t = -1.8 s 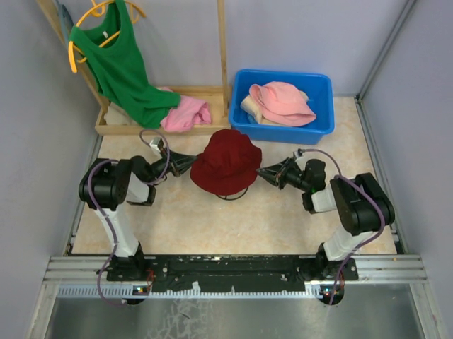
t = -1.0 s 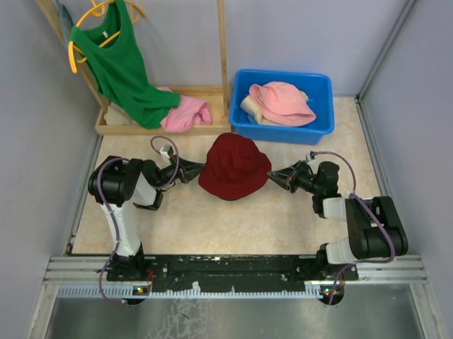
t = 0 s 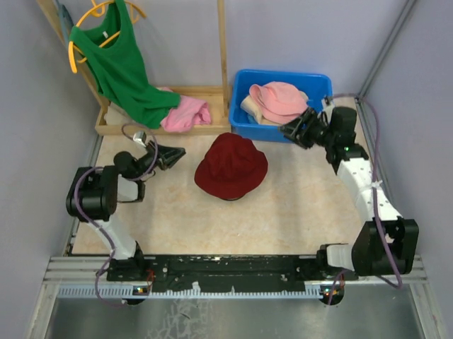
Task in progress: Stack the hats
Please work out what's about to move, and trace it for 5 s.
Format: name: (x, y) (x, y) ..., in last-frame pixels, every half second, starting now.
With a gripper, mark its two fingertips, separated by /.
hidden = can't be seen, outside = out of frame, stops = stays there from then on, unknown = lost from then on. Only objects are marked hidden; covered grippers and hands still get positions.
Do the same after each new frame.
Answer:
pink bucket hat: (282, 104) (282, 104) (282, 104) (282, 104) (282, 104) (281, 100) (277, 92) (262, 94) (239, 115) (229, 135) (229, 147)
robot's left gripper: (185, 152)/(184, 149) (181, 141)/(182, 138) (176, 137)/(177, 134) (170, 136)/(172, 133) (168, 139)/(170, 136) (167, 139)/(169, 137) (170, 136)/(172, 133) (171, 124)/(173, 121) (175, 139)/(177, 135) (176, 143)/(177, 138) (190, 162)/(191, 156)
robot's right gripper: (279, 128)/(285, 134) (281, 98)/(299, 107) (285, 75)/(304, 81) (282, 85)/(300, 91) (281, 92)/(294, 96) (287, 96)/(288, 96) (291, 61)/(291, 62) (268, 73)/(269, 73) (239, 96)/(239, 96) (225, 131)/(225, 131) (236, 146)/(236, 146)

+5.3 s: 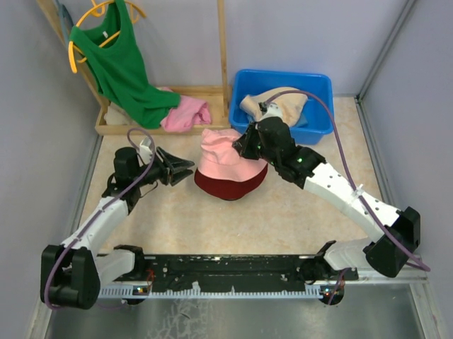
robot's left gripper: (193, 170)/(194, 163) (197, 173)/(197, 164) (201, 167)/(201, 159) (201, 159)/(201, 159) (201, 162)/(201, 162) (206, 164)/(206, 164) (207, 163)/(207, 163) (207, 164)/(207, 164) (207, 163)/(207, 163) (208, 163)/(208, 163) (205, 167)/(205, 167)
robot's right gripper: (235, 144)/(235, 144) (234, 144)/(234, 144) (233, 143)/(234, 143) (233, 144)/(233, 144) (257, 134)/(275, 139) (268, 141)/(280, 150) (260, 148)/(268, 157) (270, 147)/(274, 156) (267, 142)/(268, 151) (263, 149)/(263, 150) (264, 161)/(264, 161)

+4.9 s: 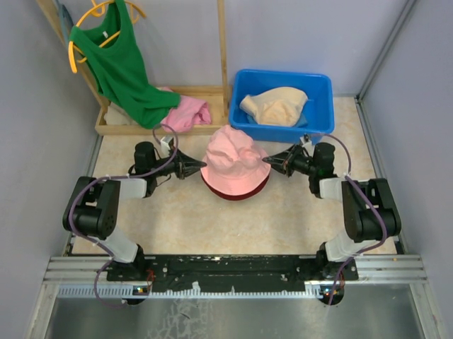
robot's left gripper: (206, 164)/(206, 164) (203, 167)/(203, 167) (204, 166)/(204, 166) (202, 166)/(202, 166) (205, 170)/(205, 170) (202, 174)/(203, 170) (201, 174)/(202, 170) (202, 173)/(203, 169) (201, 172)/(202, 169) (184, 165)/(186, 161) (179, 156)/(181, 152)
robot's right gripper: (264, 159)/(264, 159) (264, 164)/(264, 164) (264, 164)/(264, 165) (265, 162)/(267, 166) (268, 170)/(271, 175) (269, 174)/(273, 182) (263, 173)/(265, 181) (258, 180)/(258, 181) (257, 182)/(260, 186) (274, 148)/(284, 155) (280, 90)/(296, 98)

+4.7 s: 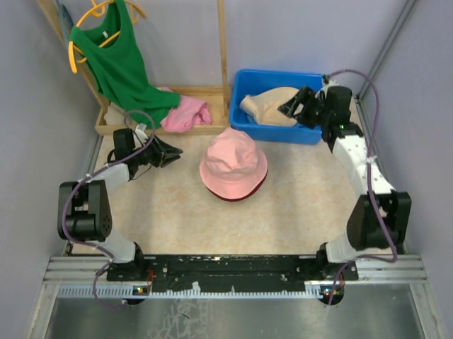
beige bucket hat: (275, 107) (275, 107) (274, 106) (273, 105) (288, 92) (303, 79) (283, 89) (272, 100) (276, 101) stops
blue bucket hat: (277, 114) (277, 114) (276, 114) (275, 114) (288, 107) (302, 100) (293, 109) (294, 114) stops
robot's right gripper: (280, 109)/(293, 116) (280, 105)/(297, 111) (283, 115)/(303, 122) (287, 122)/(292, 124) (303, 96)/(303, 97) (321, 81)/(321, 81) (286, 93)/(293, 96) (281, 104)/(297, 109) (295, 105)/(314, 107) (299, 110)/(319, 112) (301, 120)/(317, 122)

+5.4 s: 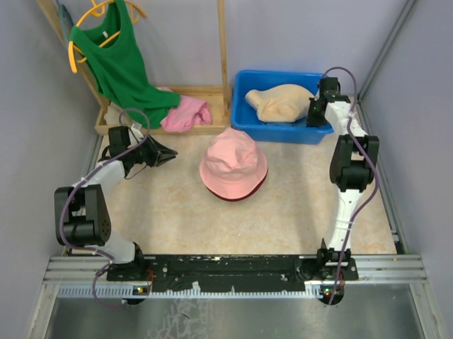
beige bucket hat: (280, 103) (280, 109) (281, 113) (286, 113) stops
blue bucket hat: (294, 117) (301, 112) (302, 98) (279, 95) (273, 92) (270, 91) (269, 94) (269, 97) (244, 90) (244, 85) (254, 83)
robot's left gripper: (175, 155)/(176, 153) (174, 133)/(176, 129) (198, 118)/(202, 115) (223, 97)/(230, 99) (234, 93)/(242, 100) (237, 93)/(243, 102) (240, 96)/(241, 103) (245, 107)/(245, 107) (249, 77)/(249, 77) (247, 61)/(247, 61) (246, 59)/(246, 59)
robot's right gripper: (308, 126)/(308, 126) (316, 93)/(316, 93) (311, 66)/(311, 66) (290, 55)/(290, 55) (280, 54)/(280, 54) (278, 49)/(278, 50) (275, 55)/(275, 55) (275, 51)/(275, 51) (273, 67)/(273, 75) (274, 90)/(274, 100) (276, 97)/(272, 108)

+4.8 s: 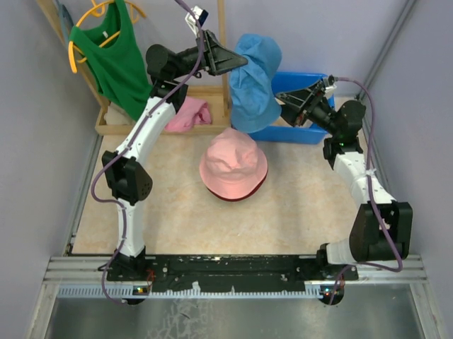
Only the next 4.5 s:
blue bucket hat: (254, 83) (254, 85) (250, 89) (231, 99) (204, 115) (211, 138) (218, 139) (224, 137) (229, 136) (229, 136)
robot's left gripper: (246, 60)/(246, 60) (245, 59)/(245, 59) (233, 67)/(233, 67) (211, 74)/(211, 74) (192, 88)/(192, 88) (195, 123)/(195, 122) (202, 124)/(203, 119) (197, 124)/(199, 114) (193, 152)/(196, 141) (193, 145)/(196, 134)
robot's right gripper: (276, 94)/(273, 105) (271, 93)/(264, 105) (272, 93)/(272, 93) (252, 99)/(252, 100) (222, 123)/(222, 123) (228, 131)/(228, 131) (239, 136)/(239, 136) (252, 130)/(252, 130) stops

